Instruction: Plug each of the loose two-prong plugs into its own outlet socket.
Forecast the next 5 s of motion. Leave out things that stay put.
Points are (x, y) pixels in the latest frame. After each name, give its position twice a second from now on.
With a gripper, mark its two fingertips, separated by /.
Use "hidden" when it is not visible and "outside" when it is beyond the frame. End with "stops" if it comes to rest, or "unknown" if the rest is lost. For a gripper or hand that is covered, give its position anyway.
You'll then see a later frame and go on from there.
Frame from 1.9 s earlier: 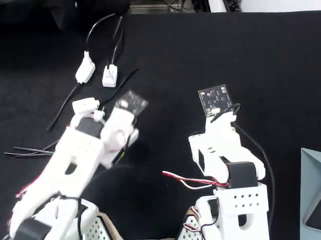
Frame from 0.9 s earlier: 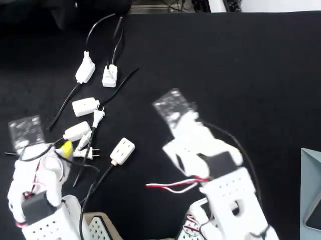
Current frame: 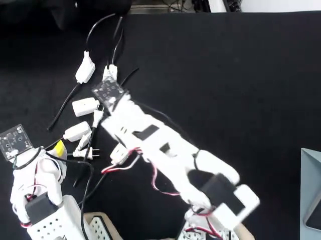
white two-prong plug with black cord: (98, 118) (110, 121) (121, 123) (132, 125) (141, 125) (143, 127) (140, 127) (138, 127) (137, 127) (134, 127) (143, 127)
right gripper: (104, 126)/(115, 113) (113, 127)/(122, 116) (122, 127)/(128, 119) (131, 128)/(135, 122) (143, 128)/(147, 122) (146, 130)/(150, 123) (142, 130)/(145, 124) (139, 130)/(142, 123) (137, 130)/(141, 124) (134, 130)/(137, 124) (144, 131)/(148, 125)

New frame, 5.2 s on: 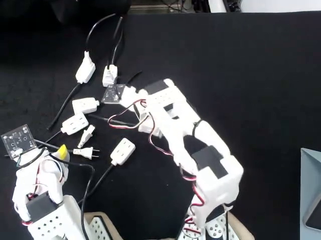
white two-prong plug with black cord: (146, 127) (148, 133) (150, 134) (151, 134) (152, 135) (151, 136) (152, 136) (154, 137) (150, 123) (153, 122) (157, 125)
right gripper: (147, 132)/(152, 125) (157, 140)/(163, 130) (159, 143)/(165, 132) (159, 145)/(165, 133) (158, 144)/(165, 133) (157, 145)/(164, 134) (161, 149)/(165, 137) (166, 152)/(168, 139) (154, 131)/(158, 124) (156, 132)/(161, 124) (161, 139)/(166, 129)

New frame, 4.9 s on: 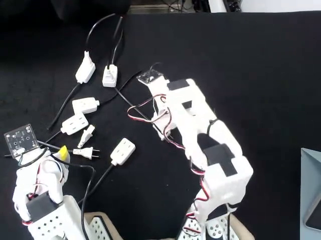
white two-prong plug with black cord: (157, 125) (153, 126) (151, 123) (150, 116) (137, 124) (128, 133) (127, 141) (130, 143) (128, 142) (125, 142) (126, 139)
left gripper: (59, 146)/(65, 145) (59, 146)/(65, 145) (59, 146)/(65, 145) (59, 145)/(66, 144) (58, 133)/(75, 125) (75, 119)/(103, 113) (92, 118)/(119, 117) (79, 122)/(105, 121) (39, 126)/(64, 115) stops
right gripper: (162, 140)/(166, 129) (158, 137)/(163, 130) (154, 131)/(160, 126) (150, 122)/(156, 117) (136, 129)/(142, 124) (128, 138)/(134, 133) (126, 145)/(132, 140) (128, 147)/(134, 142) (126, 146)/(132, 142) (123, 146)/(129, 141) (124, 143)/(130, 139)

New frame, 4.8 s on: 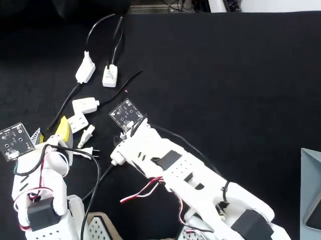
white two-prong plug with black cord: (125, 140) (127, 139) (127, 140) (127, 143) (127, 146) (130, 149) (130, 150) (127, 147) (144, 106) (157, 89) (167, 82)
white outlet socket with black cord: (122, 151) (123, 151) (123, 151) (124, 155) (126, 158) (128, 160) (128, 160) (126, 159) (140, 118) (152, 101) (161, 92)
left gripper: (40, 128)/(64, 116) (40, 128)/(64, 116) (40, 128)/(64, 116) (40, 128)/(64, 116) (40, 128)/(64, 116) (40, 128)/(64, 116) (40, 128)/(64, 116) (40, 128)/(64, 116) (40, 128)/(65, 117) (43, 129)/(67, 120) (46, 131)/(69, 123)
right gripper: (123, 143)/(129, 139) (125, 143)/(131, 139) (125, 143)/(131, 139) (124, 147)/(131, 143) (125, 151)/(131, 146) (127, 153)/(134, 148) (127, 154)/(134, 150) (125, 152)/(131, 147) (142, 110)/(149, 106) (155, 102)/(164, 98) (166, 104)/(178, 100)

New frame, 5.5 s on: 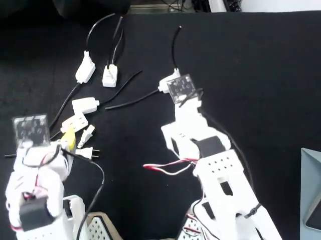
white two-prong plug with black cord: (84, 152) (84, 152) (84, 152) (84, 152) hidden hidden hidden hidden (141, 139) (175, 123) (183, 119)
left gripper: (50, 132)/(71, 126) (39, 138)/(54, 134) (29, 143)/(37, 141) (22, 148)/(28, 146) (24, 150)/(30, 148) (24, 151)/(31, 149) (24, 151)/(31, 149) (25, 150)/(31, 148) (29, 148)/(35, 146) (51, 135)/(58, 133) (60, 131)/(66, 129)
right gripper: (177, 106)/(192, 101) (140, 130)/(152, 120) (104, 153)/(112, 139) (83, 160)/(91, 142) (81, 159)/(90, 140) (77, 157)/(86, 138) (74, 155)/(79, 145) (85, 153)/(89, 145) (131, 143)/(136, 137) (174, 128)/(180, 124) (182, 124)/(189, 121)

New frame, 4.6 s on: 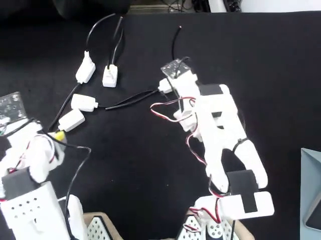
white two-prong plug with black cord: (183, 119) (184, 119) (174, 123) (169, 127) (172, 128) (178, 127) (180, 125) (181, 122) (181, 119) stops
left gripper: (56, 132)/(63, 130) (61, 131)/(67, 128) (61, 131)/(68, 128) (62, 131)/(69, 129) (62, 131)/(69, 129) (62, 131)/(69, 129) (64, 135)/(74, 131) (68, 140)/(83, 135) (72, 146)/(92, 140) (73, 140)/(89, 137) (74, 134)/(86, 135)
right gripper: (182, 125)/(189, 121) (182, 124)/(189, 121) (173, 128)/(180, 124) (168, 132)/(175, 128) (172, 133)/(179, 129) (178, 132)/(185, 128) (179, 130)/(186, 127) (179, 127)/(186, 124) (179, 125)/(186, 122) stops

